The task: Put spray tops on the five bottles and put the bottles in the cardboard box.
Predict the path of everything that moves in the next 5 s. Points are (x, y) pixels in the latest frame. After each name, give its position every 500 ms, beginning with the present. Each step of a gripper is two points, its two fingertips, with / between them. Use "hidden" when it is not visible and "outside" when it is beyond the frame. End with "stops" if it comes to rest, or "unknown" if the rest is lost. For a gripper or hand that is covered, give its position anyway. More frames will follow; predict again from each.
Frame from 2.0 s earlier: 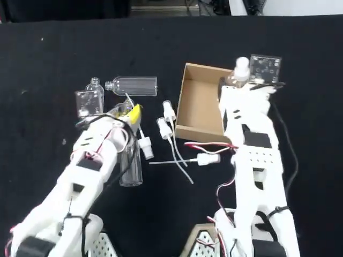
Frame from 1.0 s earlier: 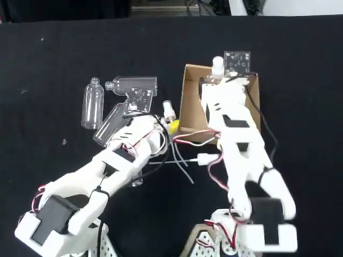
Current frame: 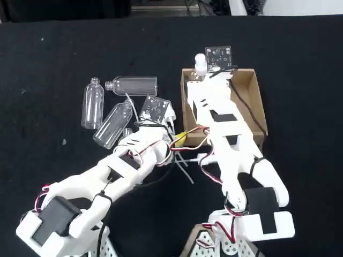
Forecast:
clear bottle with spray top: (199, 78) (203, 69) (201, 71) (197, 71) (193, 70) (192, 72) (193, 74) stops
left gripper: (170, 127)/(187, 133) (154, 120)/(174, 125) stops
right gripper: (187, 82)/(210, 80) (190, 72)/(213, 71) (188, 74)/(212, 73) (184, 74)/(208, 72) (181, 74)/(204, 71) (179, 75)/(202, 73) (179, 77)/(203, 75) (178, 78)/(205, 76) (181, 84)/(209, 81) (194, 90)/(218, 87) (201, 91)/(221, 89)

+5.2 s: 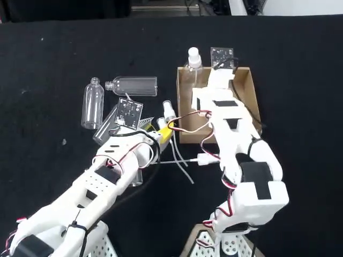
left gripper: (154, 118)/(174, 123) (154, 118)/(174, 123) (154, 118)/(174, 123) (154, 118)/(174, 123) (154, 118)/(174, 123) (154, 118)/(174, 123) (153, 117)/(173, 123) (142, 114)/(161, 118) (99, 107)/(118, 108) (61, 127)/(79, 123) (58, 133)/(76, 129)
right gripper: (200, 92)/(219, 89) (196, 90)/(214, 88) (210, 87)/(227, 86) (255, 78)/(269, 80) (253, 94)/(264, 97) (257, 97)/(269, 100) (262, 87)/(273, 90) (266, 81)/(278, 84) (238, 90)/(252, 90) (160, 122)/(176, 115) (124, 150)/(144, 140)

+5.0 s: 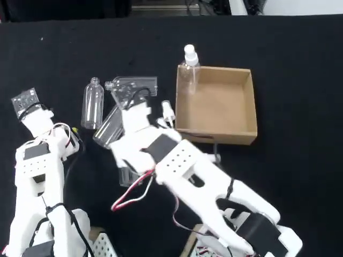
clear plastic bottle: (130, 158) (131, 157) (134, 159) (137, 160) (146, 157) (190, 147) (285, 156) (312, 157) (314, 155) hidden hidden
right gripper: (124, 150)/(144, 140) (119, 158)/(143, 148) (123, 161)/(146, 152) (126, 163)/(148, 154) (136, 160)/(155, 151) (179, 149)/(199, 140) (275, 151)/(297, 153) (302, 151)/(323, 156) (304, 149)/(325, 155) (302, 149)/(323, 155) (296, 148)/(321, 156)

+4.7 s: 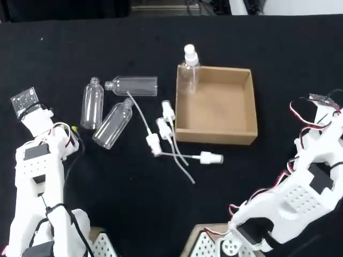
clear plastic bottle: hidden hidden hidden hidden (310, 166) (302, 171) (302, 170) (302, 170) (302, 170) (302, 170) (298, 173)
white spray top with tube: (147, 128) (147, 128) (147, 128) (147, 128) (148, 128) (149, 128) (149, 128) (148, 127) (147, 123) (143, 116) hidden
left gripper: (58, 133)/(76, 128) (55, 133)/(72, 129) (55, 133)/(72, 129) (63, 134)/(81, 131) (99, 138)/(117, 139) (140, 141)/(158, 146) (146, 139)/(164, 142) (144, 142)/(161, 144) (143, 141)/(158, 143) (135, 134)/(146, 137) (63, 153)/(74, 158)
right gripper: (301, 150)/(322, 156) (293, 146)/(321, 156) (289, 148)/(319, 156) (295, 150)/(322, 157) (301, 156)/(323, 161) (293, 161)/(314, 167) (293, 161)/(315, 167) (293, 161)/(315, 167) (293, 161)/(315, 167) (293, 161)/(315, 167) (289, 163)/(311, 169)

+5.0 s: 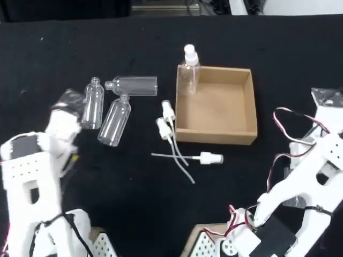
clear plastic bottle: (298, 173) (236, 163) (174, 153) (162, 154) stops
white spray top with tube: hidden hidden (31, 163) (31, 163) (31, 163) (31, 163) (31, 163) (41, 169) (48, 188) (48, 198) (49, 200)
left gripper: (63, 153)/(74, 158) (41, 165)/(52, 171) (18, 176)/(29, 183) (16, 177)/(35, 175) (14, 181)/(30, 165) (13, 181)/(30, 163) (13, 179)/(25, 171) (19, 182)/(31, 175) (29, 186)/(46, 173) (32, 188)/(51, 172) (32, 189)/(49, 173)
right gripper: (289, 163)/(311, 169) (226, 158)/(247, 156) (163, 154)/(183, 143) (150, 155)/(170, 143) stops

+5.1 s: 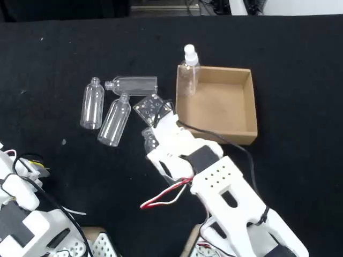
clear plastic bottle: (162, 156) (162, 156) (161, 153) (160, 144) (160, 140) stops
white spray top with tube: (49, 200) (42, 199) (29, 161) (73, 81) (137, 66) (147, 70) (157, 78) (162, 96) (159, 106) (156, 115) (155, 123)
left gripper: (32, 189)/(49, 173) (28, 184)/(41, 173) (14, 128)/(27, 122) (69, 56)/(89, 60) (126, 37)/(153, 40) (140, 39)/(164, 43) (152, 46)/(174, 52) (159, 70)/(176, 76) (155, 84)/(172, 89) (149, 93)/(168, 97) (144, 97)/(167, 99)
right gripper: (151, 157)/(170, 145) (151, 157)/(170, 145) (147, 154)/(169, 141) (144, 146)/(169, 133) (144, 142)/(169, 126) stops

